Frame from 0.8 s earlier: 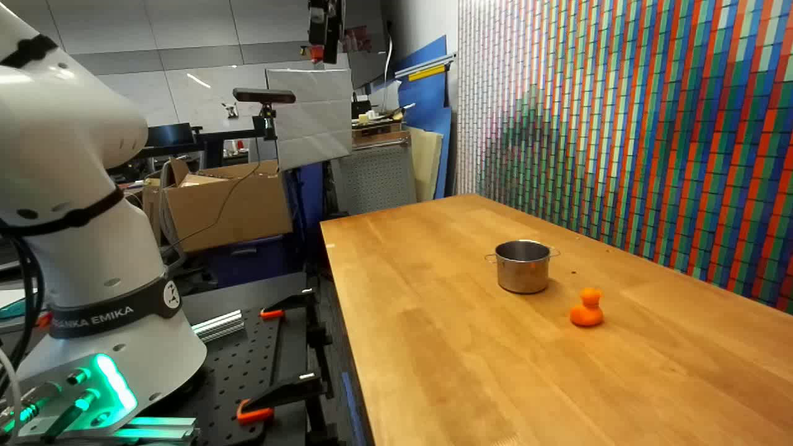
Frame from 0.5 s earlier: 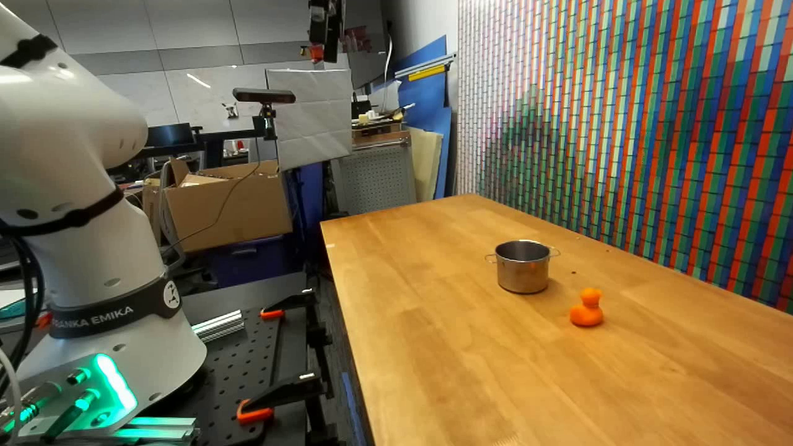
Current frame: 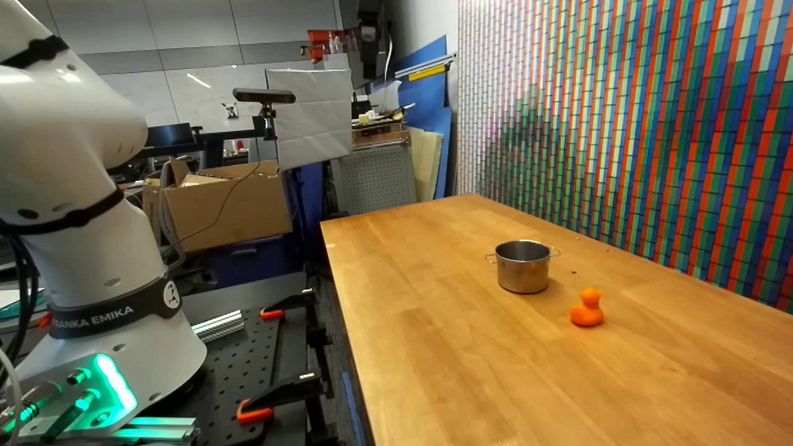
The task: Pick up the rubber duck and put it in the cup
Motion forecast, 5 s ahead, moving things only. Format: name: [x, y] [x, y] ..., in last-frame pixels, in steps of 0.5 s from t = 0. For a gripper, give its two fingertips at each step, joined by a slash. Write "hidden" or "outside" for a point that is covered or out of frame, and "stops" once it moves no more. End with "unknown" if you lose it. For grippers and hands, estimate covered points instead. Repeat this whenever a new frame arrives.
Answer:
orange rubber duck: [587, 310] [587, 310] [587, 310] [587, 310] [587, 310] [587, 310] [587, 310] [587, 309] [583, 291] [571, 257] [545, 217]
gripper: [370, 60]/[371, 78] [485, 120]/[459, 121] [556, 191]/[510, 179] [576, 221]/[527, 207] [602, 267]/[556, 247] [594, 300]/[558, 275] [593, 311]/[560, 285] [601, 326]/[570, 301] [595, 321]/[580, 308] [588, 273]/[573, 262] [548, 230]/[537, 221]

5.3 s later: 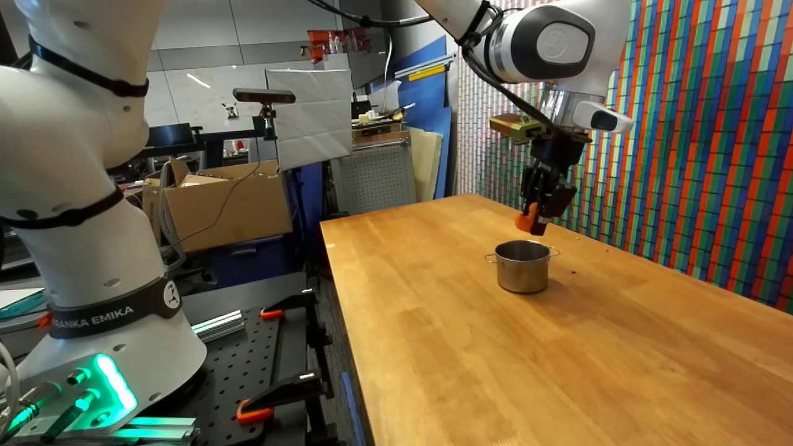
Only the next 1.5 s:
orange rubber duck: [529, 218] [521, 262] stops
gripper: [537, 235]/[527, 226] [536, 247]/[519, 230] [570, 223]/[543, 208] [565, 177]/[532, 170]

